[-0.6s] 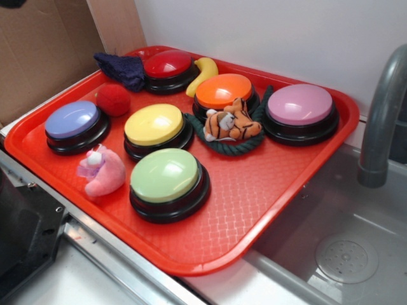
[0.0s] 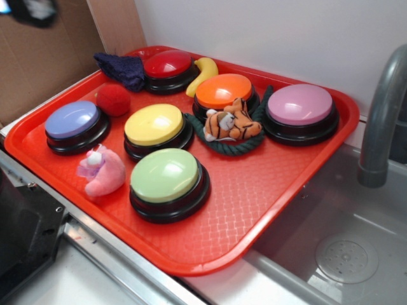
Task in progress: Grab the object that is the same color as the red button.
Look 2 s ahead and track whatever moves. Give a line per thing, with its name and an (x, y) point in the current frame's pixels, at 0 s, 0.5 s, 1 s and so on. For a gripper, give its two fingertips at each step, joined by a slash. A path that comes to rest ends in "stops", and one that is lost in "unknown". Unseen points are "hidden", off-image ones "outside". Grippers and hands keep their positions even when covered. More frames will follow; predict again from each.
robot's right gripper: (10, 12)/(46, 21) (74, 51)/(118, 57) (104, 89)/(144, 94) (105, 98)/(144, 106) (108, 99)/(134, 104)

